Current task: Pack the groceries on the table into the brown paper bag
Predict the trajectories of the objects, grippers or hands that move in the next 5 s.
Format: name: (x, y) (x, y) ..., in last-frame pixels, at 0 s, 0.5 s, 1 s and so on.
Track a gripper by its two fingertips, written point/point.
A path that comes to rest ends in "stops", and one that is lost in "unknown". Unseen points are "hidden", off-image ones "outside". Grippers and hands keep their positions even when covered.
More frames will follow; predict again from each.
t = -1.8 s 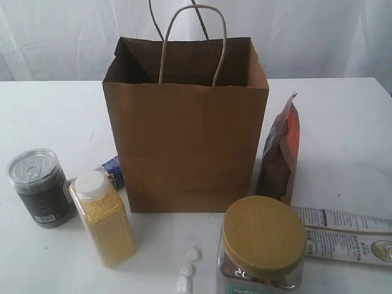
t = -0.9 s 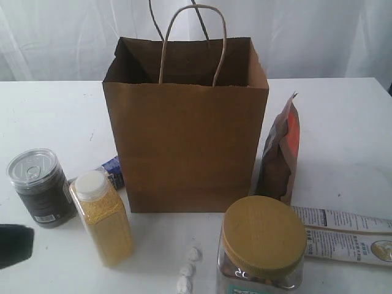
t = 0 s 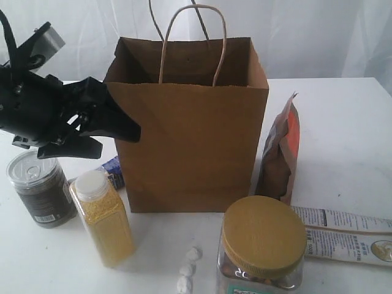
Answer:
bottle of yellow grain: (103, 219) (103, 219) (103, 219) (103, 219) (101, 221) (95, 227) (88, 233) (87, 234) (85, 224) (57, 154) (46, 52)
robot's left gripper: (103, 154)/(142, 130) (66, 169)/(114, 144) (46, 182)/(104, 166) (63, 191)/(120, 174) (65, 197)/(122, 183) (61, 216)/(120, 201) (59, 224)/(112, 215) (68, 214)/(118, 207) (72, 209)/(115, 206) (48, 130)/(97, 127) outside

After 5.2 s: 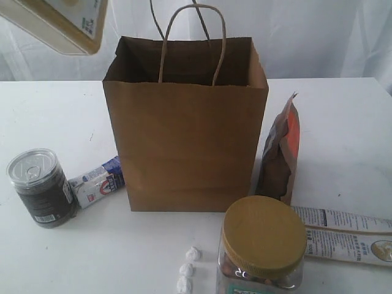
bottle of yellow grain: (52, 13) (89, 35) (127, 56) (151, 73) (156, 80) hidden hidden hidden hidden hidden hidden
brown paper bag: (186, 125) (186, 125) (186, 125) (189, 124) stops
robot's left gripper: outside outside (126, 38)/(168, 34) (144, 61)/(183, 59) (150, 72)/(188, 72) (146, 83)/(183, 85) (146, 77)/(189, 79) (148, 63)/(190, 64) (128, 19)/(176, 17) outside outside/(51, 103)

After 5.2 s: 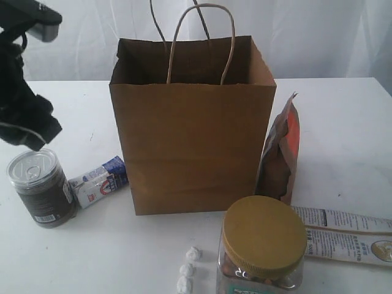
robot's left gripper: outside/(46, 142) outside/(38, 178) outside/(16, 172) outside/(32, 164) outside/(48, 152) (4, 151)/(62, 168) (5, 155)/(61, 175) (10, 167)/(63, 186) (11, 166)/(64, 184) (15, 166)/(68, 183) (11, 178)/(62, 195)

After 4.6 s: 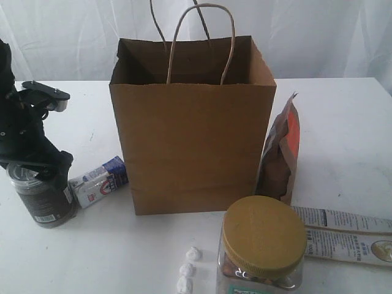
dark jar with clear lid: (42, 188) (42, 188) (28, 129) (39, 37) hidden (162, 6) (173, 11) (177, 25) (182, 38) (188, 39) (181, 16)
robot's left gripper: (14, 167)/(67, 185) (14, 185)/(57, 200) outside/(45, 130) outside/(28, 20) outside outside (134, 1)/(174, 3) outside (148, 43)/(188, 51) (160, 42)/(197, 52) (148, 16)/(186, 30)

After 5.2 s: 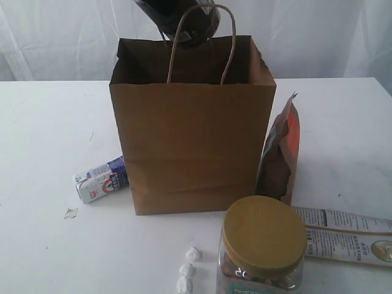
dark jar with clear lid: (181, 9) (173, 13) (182, 19) (186, 21) (195, 24) (189, 38) (186, 45) (186, 45) (185, 44) (184, 44) (175, 42)
robot's left gripper: outside/(178, 1) (135, 2)/(175, 18) (148, 12)/(187, 25) (150, 11)/(188, 25) (163, 12)/(201, 20) (149, 37)/(185, 50) (148, 35)/(184, 49) (148, 35)/(184, 49) (147, 35)/(183, 49) (147, 35)/(183, 49) (143, 35)/(179, 50)
robot's right gripper: outside outside outside outside outside outside (251, 83)/(291, 70) (197, 69)/(233, 43) (223, 49)/(260, 21) (225, 46)/(252, 27) (233, 48)/(233, 48)

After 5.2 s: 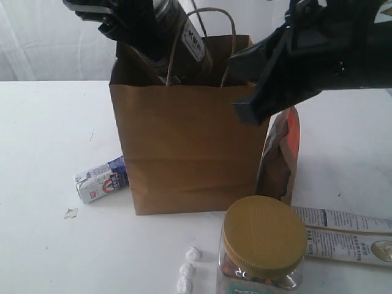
dark jar with clear lid: (170, 40) (173, 32) (171, 36) (174, 31) (176, 30) (175, 30) (176, 30) (184, 33) (199, 52) (202, 69) hidden
robot's left gripper: (134, 31)/(169, 50) (133, 20)/(169, 40) (135, 25)/(169, 46) (136, 19)/(171, 39) (136, 19)/(171, 39) (136, 19)/(171, 39) (136, 19)/(171, 39) (145, 18)/(180, 35) (174, 58)/(205, 72) (178, 75)/(209, 88) (179, 63)/(213, 73)
robot's right gripper: (232, 68)/(232, 68) (211, 85)/(211, 85) (226, 81)/(227, 80) (219, 59)/(251, 29) (214, 47)/(244, 23) (228, 16)/(229, 15) (242, 28)/(243, 27) (211, 60)/(212, 59) (210, 74)/(211, 73) (210, 79)/(211, 78) (210, 87)/(211, 86)

